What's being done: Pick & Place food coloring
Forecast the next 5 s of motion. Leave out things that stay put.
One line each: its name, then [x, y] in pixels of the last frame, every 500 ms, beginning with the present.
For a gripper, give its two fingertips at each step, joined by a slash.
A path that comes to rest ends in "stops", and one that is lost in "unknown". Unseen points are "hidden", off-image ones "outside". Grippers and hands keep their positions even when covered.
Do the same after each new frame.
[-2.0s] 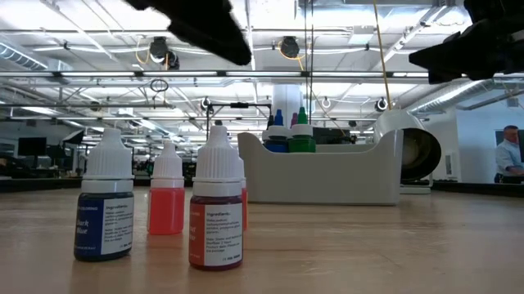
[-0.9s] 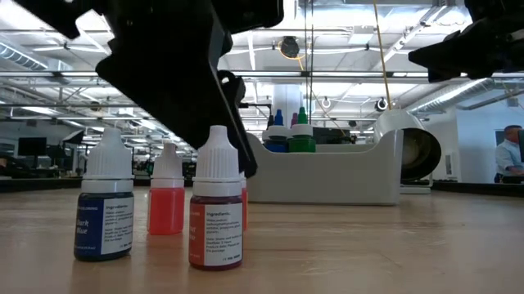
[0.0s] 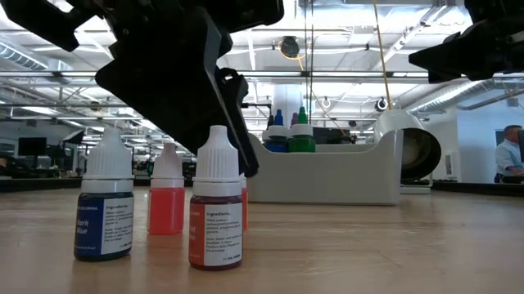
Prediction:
pink-red food coloring bottle: [230, 189] [230, 189] [236, 186] [263, 140] [297, 79] hidden hidden hidden [182, 54] [255, 52] [328, 50]
pink-orange food coloring bottle: [167, 190] [167, 190] [173, 189] [178, 189] stops
robot's left gripper: [254, 175]/[238, 175] [255, 185]/[239, 190] [254, 185]/[249, 187] [294, 138]/[291, 136] [309, 39]/[307, 36] outside [194, 34]/[192, 28] [193, 46]/[190, 39] [195, 47]/[193, 41] outside [337, 34]/[341, 31]

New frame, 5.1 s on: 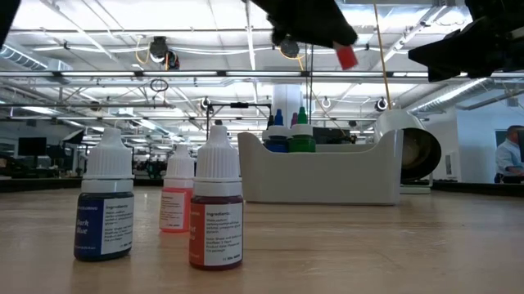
pink-red food coloring bottle: [343, 50] [358, 109] [356, 135] hidden hidden hidden hidden hidden hidden hidden hidden
robot's left gripper: [350, 44]/[354, 41] [364, 117]/[367, 116] [364, 140]/[368, 140] [363, 161]/[367, 161] [366, 172]/[370, 173] [365, 173]/[370, 174] [374, 143]/[385, 145] outside [90, 2]/[88, 1] [93, 61]/[89, 60] [163, 57]/[162, 57]

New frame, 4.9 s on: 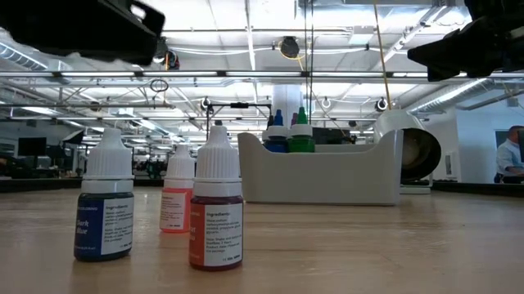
robot's left gripper: [153, 42]/[150, 41] [161, 57]/[157, 54] [142, 20]/outside [168, 80]/[61, 34] [145, 153]/[76, 144] [143, 153]/[81, 144] [140, 153]/[77, 141] [155, 174]/[94, 170] [155, 184]/[130, 184] [130, 20]/[105, 2] outside

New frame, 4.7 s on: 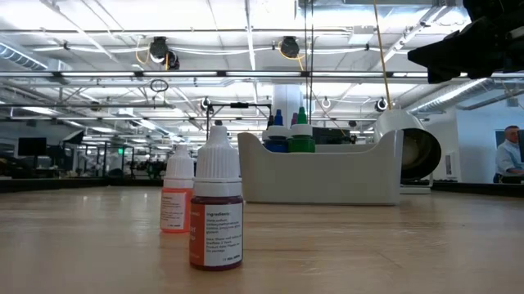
dark blue food coloring bottle: hidden hidden [203, 21] [284, 35] [369, 60] [368, 103] [366, 131] [360, 136] [359, 139] [369, 139] [377, 140]
robot's left gripper: outside outside [198, 25]/[197, 22] [271, 20]/[273, 14] [373, 58]/[378, 55] [377, 120]/[382, 119] [368, 128]/[373, 128] [365, 133]/[369, 133] [357, 139]/[360, 140] [378, 120]/[383, 119] [383, 137]/[389, 137]

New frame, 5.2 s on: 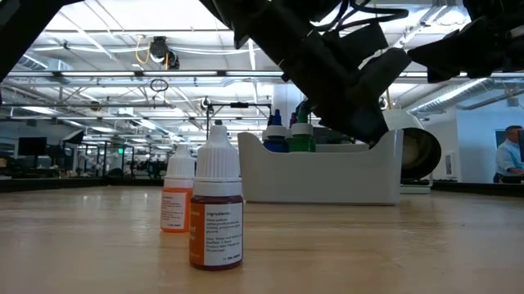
robot's left gripper: [382, 141]/[388, 141] [381, 142]/[388, 142] [376, 144]/[390, 143] [350, 42]/[358, 36] outside outside [146, 33]/[146, 33] [129, 67]/[128, 66] [133, 42]/[131, 40] [136, 50]/[135, 49] [136, 52]/[134, 51]
robot's right gripper: [411, 56]/[411, 56] [411, 55]/[411, 55] [411, 55]/[411, 55] [411, 55]/[411, 55] [410, 54]/[410, 54] [410, 54]/[410, 54] [410, 54]/[410, 54] [406, 39]/[406, 39] outside outside outside

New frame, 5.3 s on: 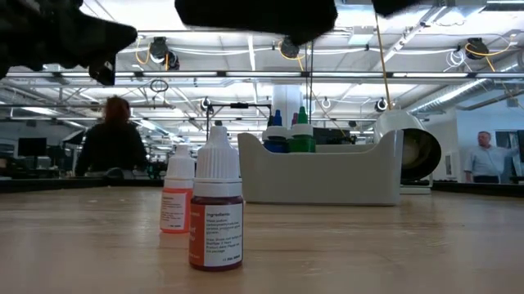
orange-labeled sunset yellow bottle: [216, 200] [216, 200] [216, 200] [216, 200] [210, 198] [220, 192] [280, 88] [327, 74] [338, 129] [339, 136] hidden
robot's right gripper: outside/[174, 23] outside/[151, 9] [175, 18]/[170, 63] [163, 118]/[170, 127] [151, 181]/[165, 177] [159, 194]/[163, 193] [251, 13]/[251, 19] [323, 85]/[325, 86] [324, 127]/[326, 128] [327, 138]/[329, 138] [332, 149]/[333, 149]

